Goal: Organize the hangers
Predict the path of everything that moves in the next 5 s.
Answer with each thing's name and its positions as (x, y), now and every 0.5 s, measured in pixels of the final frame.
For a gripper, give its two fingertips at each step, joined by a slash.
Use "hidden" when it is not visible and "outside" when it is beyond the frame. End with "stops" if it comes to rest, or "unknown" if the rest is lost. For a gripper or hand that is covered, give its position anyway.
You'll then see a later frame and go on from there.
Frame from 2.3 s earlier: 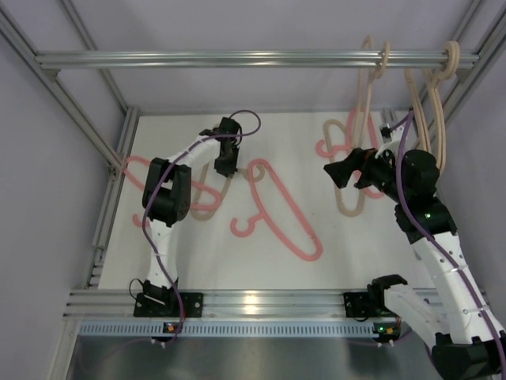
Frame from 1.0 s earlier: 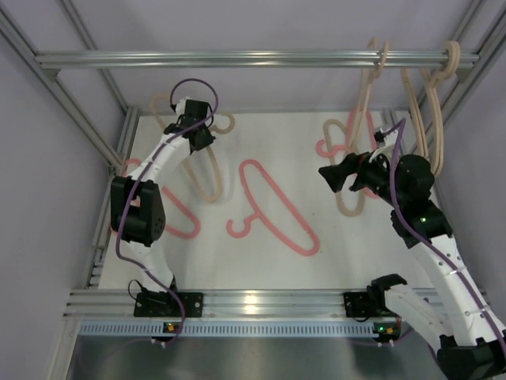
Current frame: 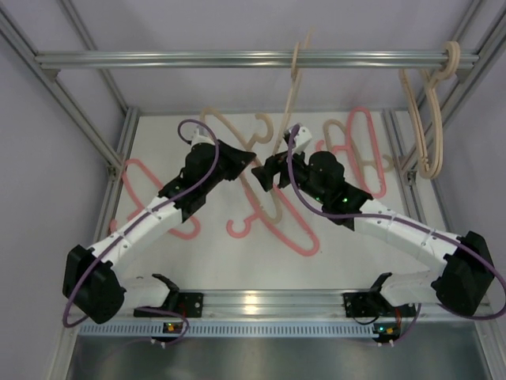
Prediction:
beige hanger: (246, 161) (232, 162) (215, 168) (210, 170) (210, 170) (210, 171) (211, 171) (212, 172) (219, 169) (227, 162) (230, 160)
beige hanger: (289, 101) (292, 107) (291, 111) (307, 107) (347, 107) (390, 107) (423, 108) (422, 112) stops
robot's left gripper: (252, 156)/(253, 154) (240, 159)/(242, 157) (225, 166)/(227, 163) (221, 168)/(223, 166) (221, 169)/(223, 166) (221, 169)/(223, 167) (221, 169)/(223, 167) (223, 170)/(225, 167) (230, 165)/(232, 163) (235, 158)/(237, 156) (237, 152)/(238, 149)
robot's right gripper: (252, 171)/(271, 159) (280, 180)/(306, 172) (284, 162)/(310, 156) (302, 151)/(313, 149) (364, 148)/(376, 150) (376, 151)/(387, 154) (390, 146)/(402, 151) (395, 137)/(428, 147) (361, 147)/(389, 141) (268, 186)/(287, 172) (246, 193)/(253, 187)

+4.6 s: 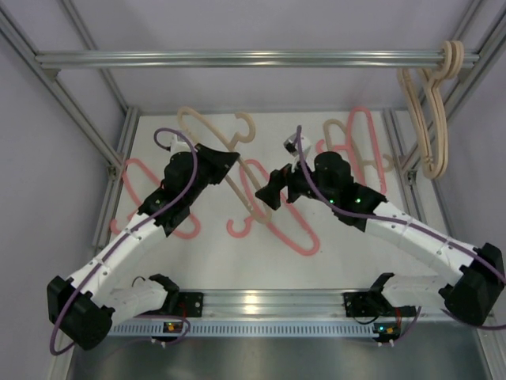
beige hanger: (229, 161) (231, 160) (252, 161) (291, 142) (330, 123) (363, 108) (380, 104) (397, 103) (412, 111) (416, 113) (412, 113)
robot's left gripper: (236, 157)/(237, 155) (237, 154)/(238, 152) (227, 165)/(238, 148) (186, 152)/(211, 141) (174, 172)/(201, 166) (173, 178)/(201, 174) stops
robot's right gripper: (256, 193)/(274, 178) (249, 190)/(252, 187) (273, 185)/(273, 185) (337, 167)/(337, 167) (362, 135)/(362, 135) (367, 138)/(367, 138) (383, 137)/(383, 137) (395, 136)/(395, 136) (402, 134)/(415, 139) (420, 130)/(455, 141) (352, 148)/(383, 142)

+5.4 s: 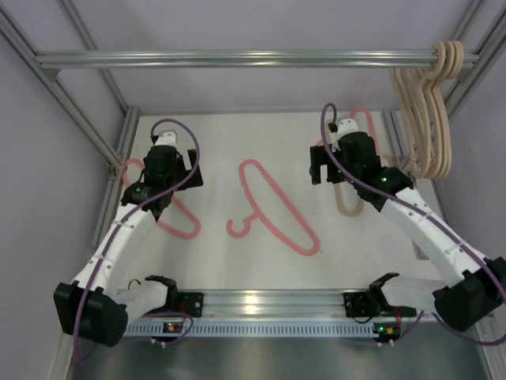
beige hanger: (351, 166) (351, 166) (347, 166) (317, 171) (279, 166) (252, 196) (254, 200) (254, 201) (253, 201) (244, 203) (248, 196)
pink hanger: (359, 152) (359, 152) (357, 152) (348, 151) (342, 151) stops
robot's left gripper: (170, 178)/(198, 174) (170, 179)/(198, 175) (171, 179)/(198, 175) (171, 179)/(198, 175) (170, 179)/(198, 175) (171, 180)/(199, 176) (173, 181)/(201, 177) (174, 182)/(202, 177) (175, 182)/(202, 178) (175, 182)/(202, 178) (181, 183)/(207, 178)
robot's right gripper: (310, 170)/(337, 164) (319, 184)/(343, 188) (328, 196)/(335, 197) (308, 201)/(308, 201) (279, 193)/(279, 192) (267, 228)/(268, 228) (265, 235)/(274, 229) (290, 228)/(300, 226) (279, 228)/(287, 227) (276, 226)/(276, 226) (279, 209)/(279, 209)

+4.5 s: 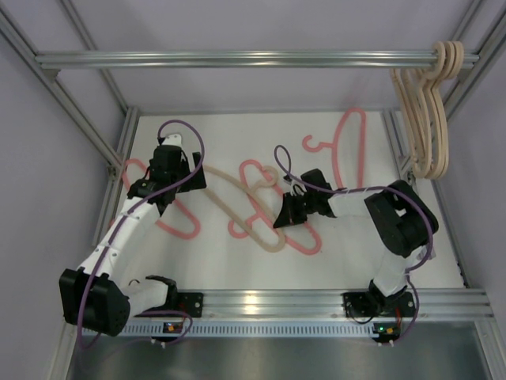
beige hanger: (244, 203) (249, 196) (254, 188) (254, 186) (250, 190) (246, 193) (248, 190) (270, 178) (323, 143) (338, 128) (353, 113)
robot's left gripper: (175, 182)/(202, 178) (181, 183)/(208, 178) (194, 185)/(217, 176) (219, 185)/(234, 168) (232, 179)/(240, 163) (234, 172)/(235, 169) (232, 170)/(232, 167) (223, 177)/(228, 156) (176, 158)/(199, 144) (169, 181)/(197, 175) (170, 183)/(197, 178)
robot's right gripper: (276, 226)/(276, 226) (280, 208)/(280, 208) (284, 200)/(284, 200) (278, 206)/(278, 206) (274, 209)/(274, 209) (272, 216)/(272, 216) (265, 209)/(265, 209) (284, 202)/(284, 202) (340, 162)/(340, 162) (364, 137)/(364, 137) (366, 134)/(366, 134)

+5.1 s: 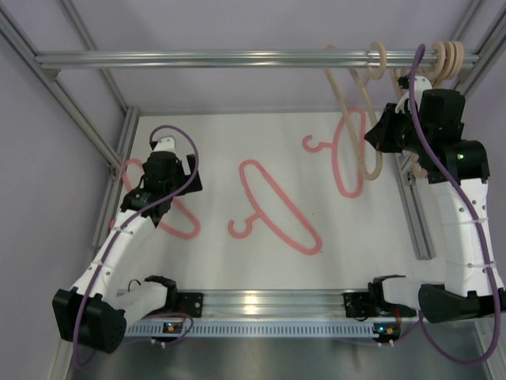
beige hanger: (357, 109) (368, 107) (371, 99) (372, 97) (377, 101) (383, 100) (394, 99) (399, 104) (402, 112) stops
robot's left gripper: (170, 183)/(197, 178) (170, 183)/(197, 178) (169, 184)/(197, 179) (168, 184)/(196, 179) (168, 184)/(196, 179) (168, 184)/(196, 179) (168, 184)/(196, 179) (168, 184)/(196, 179) (168, 184)/(196, 179) (176, 185)/(203, 181) (192, 210)/(216, 203)
robot's right gripper: (367, 135)/(367, 135) (370, 137)/(370, 137) (371, 136)/(371, 136) (369, 133)/(369, 133) (379, 135)/(379, 135) (379, 133)/(379, 133) (391, 133)/(391, 133) (393, 131)/(409, 135) (409, 132)/(438, 138) (362, 138)/(382, 136) (275, 199)/(291, 192)

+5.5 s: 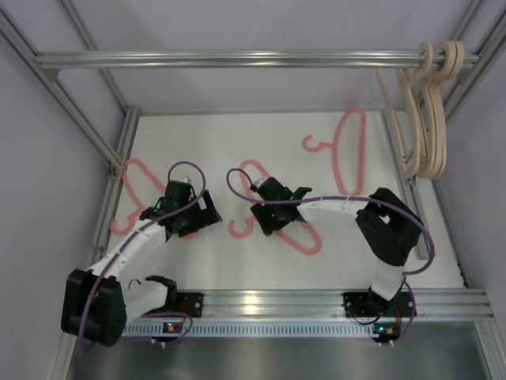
pink hanger: (274, 209) (272, 212) (274, 213) (273, 213) (267, 214) (264, 215) (259, 212) (255, 214) (252, 212) (246, 208) (245, 208)
robot's left gripper: (198, 229)/(221, 219) (201, 231)/(222, 220) (203, 219)/(223, 207) (203, 210)/(222, 199) (207, 204)/(226, 193) (212, 203)/(230, 191) (215, 194)/(232, 182) (227, 190)/(239, 182) (236, 185)/(237, 184) (229, 184)/(230, 183) (228, 185)/(229, 184)
robot's right gripper: (264, 231)/(276, 223) (265, 224)/(265, 224) (266, 224)/(266, 224) (268, 226)/(268, 226) (263, 226)/(263, 226) (261, 228)/(261, 228) (258, 226)/(258, 226) (254, 228)/(254, 228) (253, 226)/(254, 226) (252, 232)/(265, 220) (257, 234)/(263, 228)

